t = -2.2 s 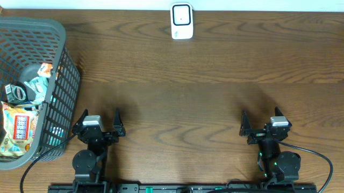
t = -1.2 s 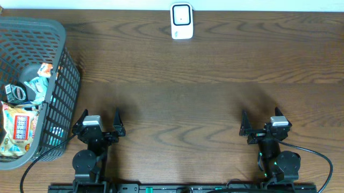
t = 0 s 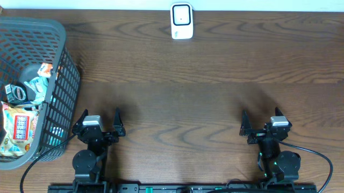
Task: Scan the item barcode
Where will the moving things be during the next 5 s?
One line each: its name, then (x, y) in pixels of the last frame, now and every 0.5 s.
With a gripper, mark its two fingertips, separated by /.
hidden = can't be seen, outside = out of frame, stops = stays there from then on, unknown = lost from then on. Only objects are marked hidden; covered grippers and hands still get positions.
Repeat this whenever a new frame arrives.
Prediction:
robot's left gripper: (89, 111)/(117, 109) (89, 111)/(117, 109) (89, 111)/(117, 109) (89, 111)/(117, 109) (89, 111)/(117, 109) (89, 111)/(117, 109) (92, 104)/(120, 105) (92, 80)/(122, 79) (27, 51)/(60, 37) outside outside/(13, 99)

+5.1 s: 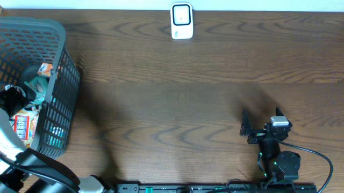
large yellow wet wipes pack: (19, 130) (19, 130) (19, 129) (9, 117) (4, 87) (49, 75) (86, 106) (114, 130) (115, 130) (132, 124) (142, 122)
robot's left gripper: outside/(18, 102) outside/(21, 113) (9, 132)/(26, 121) (11, 122)/(12, 122) outside (38, 71)/(39, 70) (120, 86)/(121, 86) (99, 117)/(127, 114) (102, 121)/(128, 118) (132, 105)/(154, 100) (114, 109)/(138, 99)

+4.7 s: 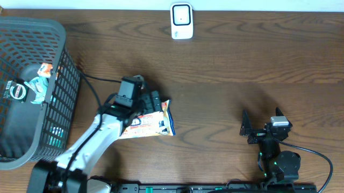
large yellow wet wipes pack: (143, 121) (141, 122) (145, 115) (173, 112) (188, 113) (186, 114) (184, 114) stops
crinkled teal packet: (38, 90) (38, 90) (38, 90) (38, 90) (38, 90) (38, 90) (38, 90) (38, 90) (38, 90) (38, 90) (28, 77)
robot's left gripper: (139, 104)/(162, 98) (113, 121)/(136, 110) (122, 128)/(128, 124) (153, 104)/(159, 101) (192, 106)/(199, 106) (122, 66)/(138, 63) outside/(7, 65) (10, 98)/(27, 83) (27, 103)/(44, 90) (38, 102)/(46, 96) (25, 89)/(28, 88)

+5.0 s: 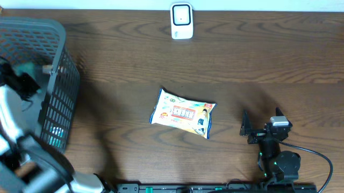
crinkled teal packet: (28, 77) (69, 85) (110, 94) (132, 97) (141, 96) stops
robot's left gripper: (25, 89)/(28, 88) (20, 90)/(22, 88) (117, 105)/(119, 104) (135, 108)/(141, 105) (140, 109)/(156, 104) (59, 59)/(87, 45) outside/(19, 39) (27, 76)/(42, 62) (38, 83)/(52, 70) (47, 86)/(59, 73) (55, 80)/(56, 79)

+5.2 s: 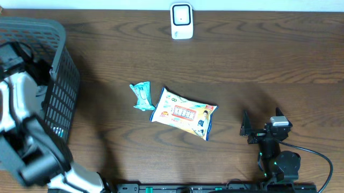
small orange tissue pack: hidden (37, 66) (78, 71) (130, 78) (161, 82) stops
small teal tissue pack: (55, 136) (55, 136) (55, 136) (55, 136) (55, 136) (55, 136) (55, 136) (55, 136) (55, 136) (61, 128) (76, 107)
robot's left gripper: (49, 76)/(50, 75) (24, 73)/(25, 72) (124, 72)/(125, 71) (157, 80)/(159, 80) (149, 79)/(164, 74) (55, 55)/(74, 41) (16, 116)/(26, 97) (38, 130)/(47, 115) (47, 139)/(56, 125) (52, 134)/(53, 133) (9, 102)/(9, 101)

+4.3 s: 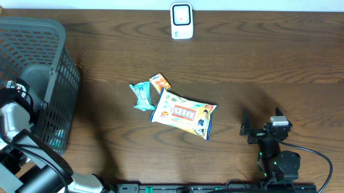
small teal tissue pack: (55, 136) (70, 115) (85, 94) (102, 95) (119, 110) (133, 122) stops
robot's left gripper: (52, 135)/(54, 131) (28, 116)/(29, 115) (50, 85)/(51, 85) (121, 91)/(122, 91) (128, 115)/(130, 114) (119, 88)/(140, 77) (1, 69)/(25, 45) outside/(12, 78) (6, 102)/(26, 83) (7, 97)/(29, 84) (17, 101)/(35, 91)

